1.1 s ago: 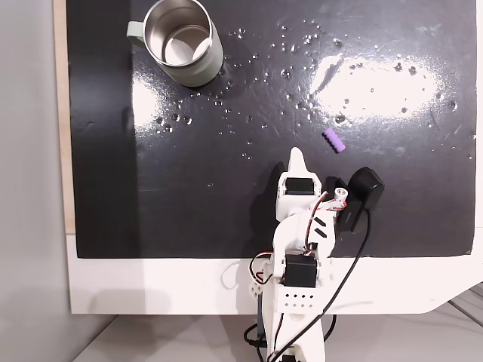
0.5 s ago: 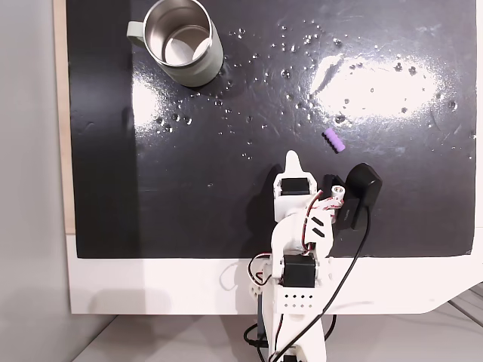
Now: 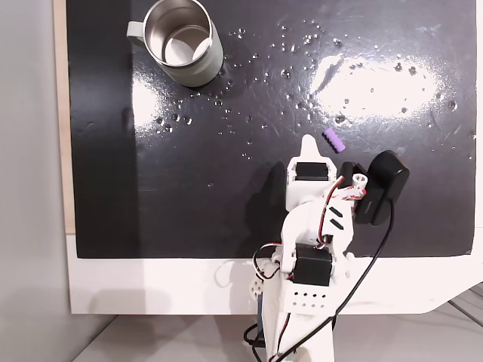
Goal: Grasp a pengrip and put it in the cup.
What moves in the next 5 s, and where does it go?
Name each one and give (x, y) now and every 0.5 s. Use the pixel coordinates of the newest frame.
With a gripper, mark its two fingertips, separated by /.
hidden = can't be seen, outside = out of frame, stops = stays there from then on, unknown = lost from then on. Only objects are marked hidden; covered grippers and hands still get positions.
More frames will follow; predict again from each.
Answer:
gripper: (311, 142)/(311, 142) (330, 124)/(330, 124) (335, 138)/(340, 129) (330, 144)/(341, 124) (330, 150)/(341, 130) (328, 151)/(335, 140) (331, 151)/(332, 151) (308, 108)/(308, 108) (264, 57)/(264, 56) (185, 36)/(185, 36) (177, 40)/(176, 37)

